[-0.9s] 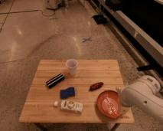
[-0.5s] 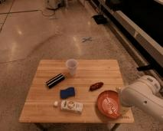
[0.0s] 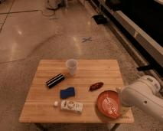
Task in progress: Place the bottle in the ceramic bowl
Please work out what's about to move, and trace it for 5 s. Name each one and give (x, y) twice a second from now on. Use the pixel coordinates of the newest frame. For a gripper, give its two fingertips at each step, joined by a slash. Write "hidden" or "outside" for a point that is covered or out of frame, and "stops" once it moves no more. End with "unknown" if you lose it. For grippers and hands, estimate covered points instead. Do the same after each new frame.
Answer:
clear plastic bottle with white label: (70, 106) (70, 106) (70, 106) (70, 106) (70, 106) (70, 106) (70, 106) (70, 106) (70, 106) (73, 103) (80, 97)
robot's right gripper: (119, 110)/(115, 88) (119, 110)/(115, 88) (119, 110)/(115, 88) (113, 111)/(109, 89) (93, 114)/(86, 92) (78, 113)/(71, 92) (71, 114)/(65, 95) (68, 114)/(62, 96) (69, 113)/(65, 98) (71, 105)/(70, 100) (79, 96)/(79, 95)

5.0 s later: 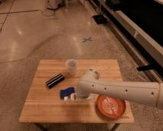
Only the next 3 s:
clear plastic bottle with white label: (80, 97) (92, 94) (101, 94) (104, 91) (110, 95) (115, 101) (117, 102)
red ceramic bowl: (111, 104) (111, 104) (117, 106) (117, 109) stops
robot's right gripper: (79, 96)/(79, 95) (92, 94)/(92, 93) (100, 93)/(100, 92) (103, 91)/(103, 90) (108, 95)/(108, 94) (114, 106)/(112, 95) (117, 110)/(113, 93)

